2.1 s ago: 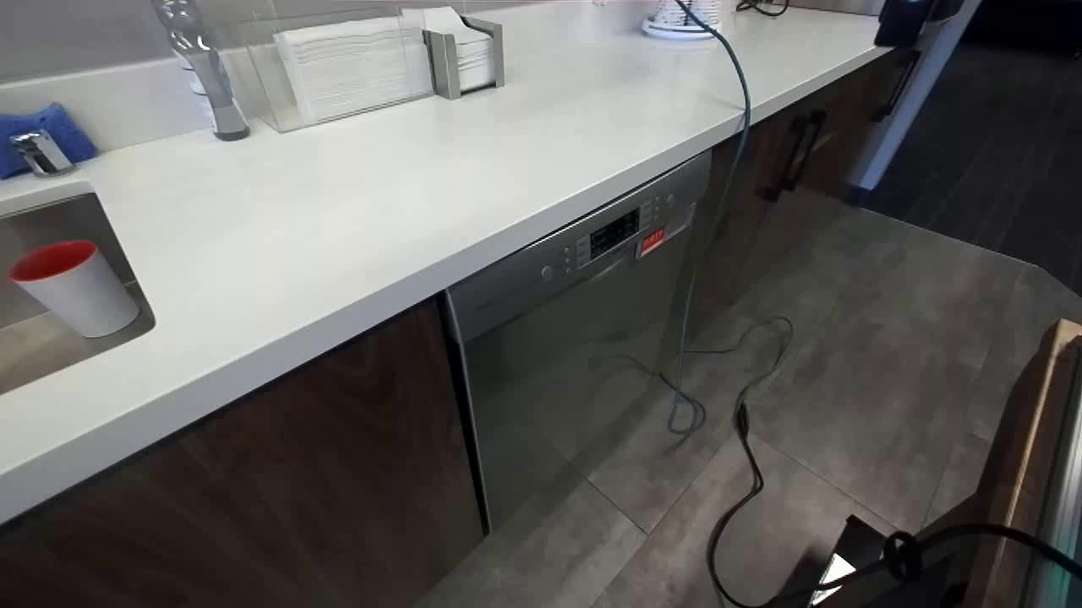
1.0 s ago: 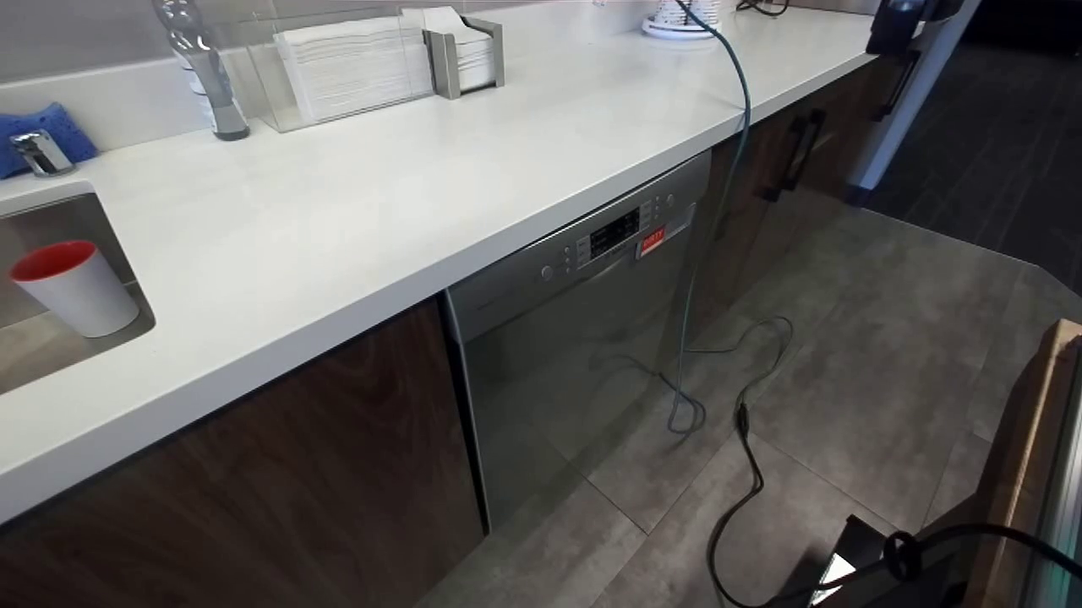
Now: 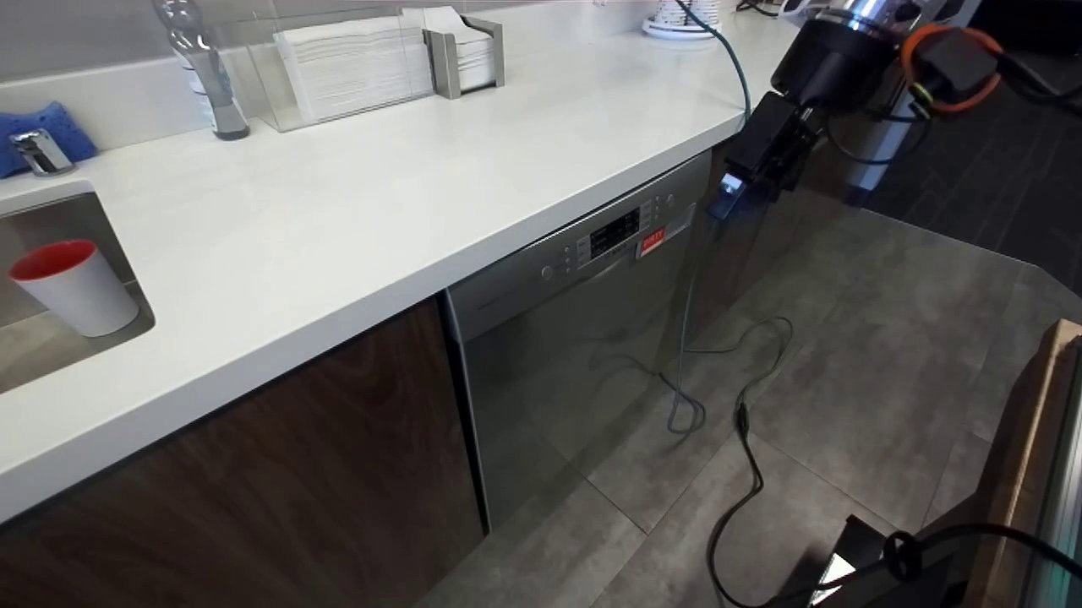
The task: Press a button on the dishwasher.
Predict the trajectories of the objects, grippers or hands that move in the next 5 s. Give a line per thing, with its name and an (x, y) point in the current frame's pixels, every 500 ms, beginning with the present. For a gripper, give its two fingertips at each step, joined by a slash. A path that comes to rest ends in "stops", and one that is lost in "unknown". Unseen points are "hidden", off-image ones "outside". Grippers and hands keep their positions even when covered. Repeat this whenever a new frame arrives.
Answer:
gripper: (743, 215)/(718, 216) (708, 222)/(679, 207) (698, 227)/(670, 214) (712, 277)/(676, 263) (677, 281)/(635, 255) (643, 285)/(610, 256) (617, 273)/(605, 261) (602, 274)/(602, 273) (595, 268)/(595, 268) stops

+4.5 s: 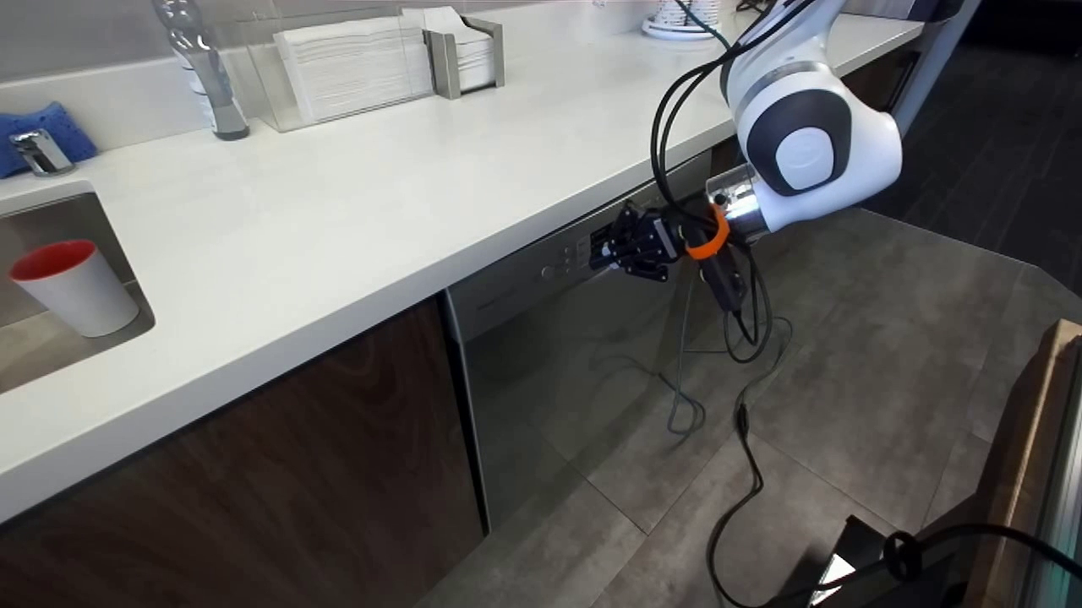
gripper: (592, 265)/(592, 265) (591, 266)/(590, 266) (588, 266)/(588, 266) (588, 266)/(587, 266) (588, 266)/(587, 265) (588, 265)/(588, 264) (588, 264)/(588, 263) (589, 263)/(588, 263) (589, 264)/(589, 263) (610, 266)/(609, 266) (641, 279)/(622, 268)

